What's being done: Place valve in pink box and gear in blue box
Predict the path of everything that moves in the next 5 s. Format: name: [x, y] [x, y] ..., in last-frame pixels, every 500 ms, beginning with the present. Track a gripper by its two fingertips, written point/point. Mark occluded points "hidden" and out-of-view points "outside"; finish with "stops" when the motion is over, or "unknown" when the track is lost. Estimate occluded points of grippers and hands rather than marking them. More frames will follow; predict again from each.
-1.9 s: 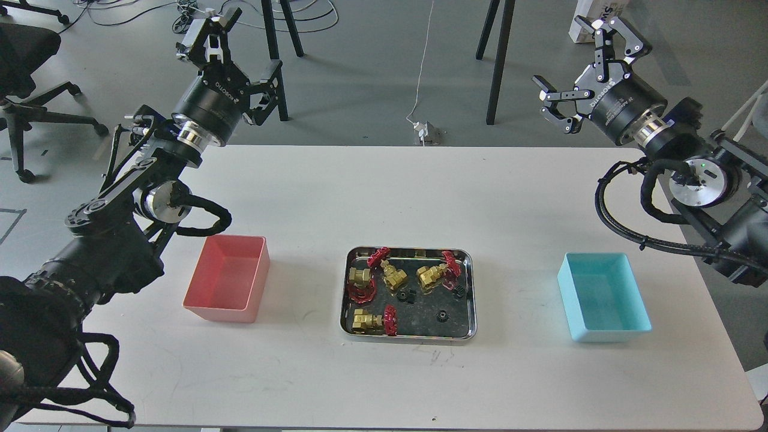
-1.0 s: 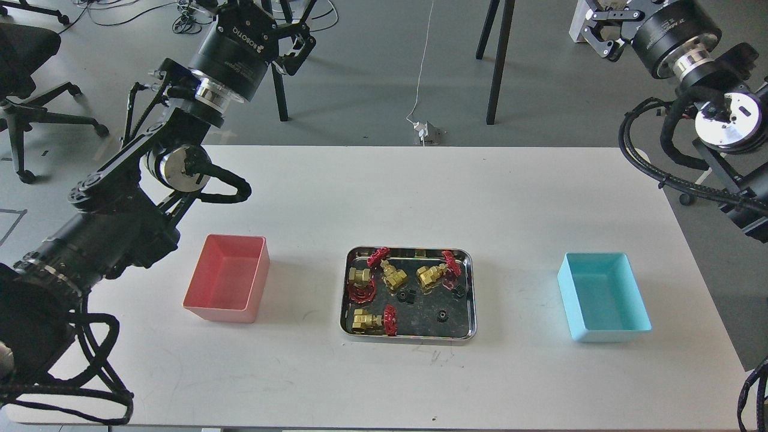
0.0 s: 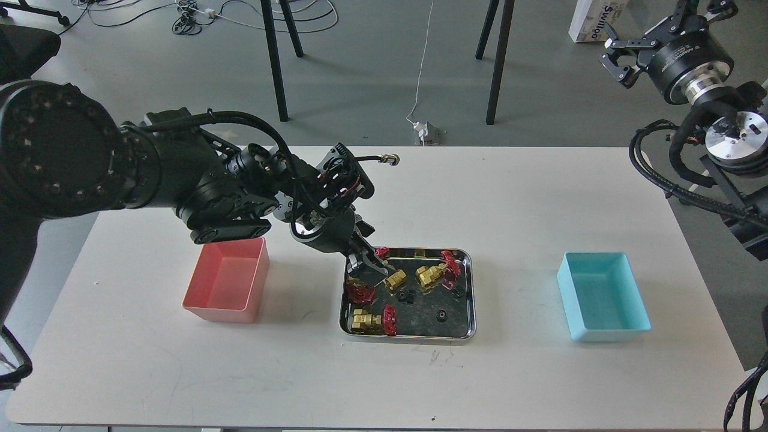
brass valve with red handwheel: [360, 284] [361, 284] [362, 282] [362, 283] [366, 276] [370, 269] [362, 229] [274, 234] [232, 249] [233, 264] [235, 275]
robot's left gripper: [379, 275]/[359, 239] [367, 287]/[348, 254] [361, 298]/[346, 270] [355, 293]/[345, 273] [356, 286]/[350, 275] [354, 285]/[350, 277] [359, 232]/[353, 226] [257, 236]/[251, 231] [221, 253]/[214, 248] [224, 271]/[217, 265] [229, 280]/[215, 267]
robot's right gripper: outside/[608, 23] outside outside/[588, 11] outside/[587, 17] outside/[587, 24] outside/[586, 30] outside/[592, 17] outside outside outside/[588, 16] outside/[588, 23]

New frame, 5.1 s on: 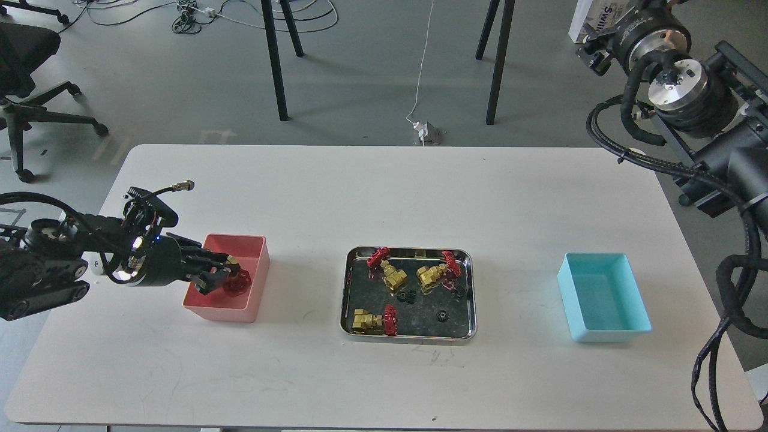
robot's left gripper: [230, 281]/[214, 266] [265, 185]/[238, 181] [315, 1]/[332, 59] [340, 19]/[374, 74] [340, 27]/[374, 80] [339, 37]/[372, 90] [346, 41]/[378, 93] [346, 41]/[378, 93] [345, 44]/[377, 96] [342, 47]/[374, 98] [341, 51]/[373, 101]
robot's right gripper: outside/[588, 24] outside/[548, 20] [439, 145]/[471, 165] [425, 296]/[457, 275] [415, 314]/[440, 289] [423, 322]/[446, 298] [425, 322]/[444, 302] [428, 320]/[444, 304] [423, 321]/[439, 305] [420, 325]/[435, 308] [425, 328]/[439, 313]

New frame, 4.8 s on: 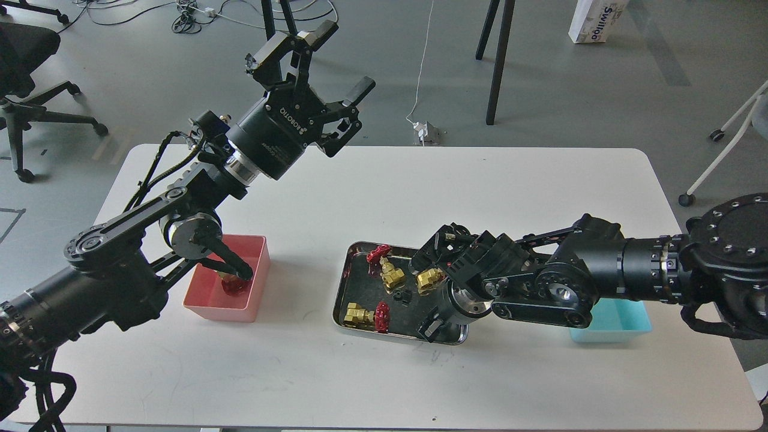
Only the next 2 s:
small black gear: hidden hidden hidden [512, 285] [602, 272]
robot's left gripper: [341, 49]/[373, 100] [339, 51]/[371, 101] [339, 52]/[371, 102] [347, 57]/[378, 106] [357, 60]/[388, 110]
robot's right gripper: [423, 328]/[437, 312] [427, 327]/[437, 316] [430, 323]/[434, 318] [497, 245]/[503, 242] [601, 276]/[615, 273]

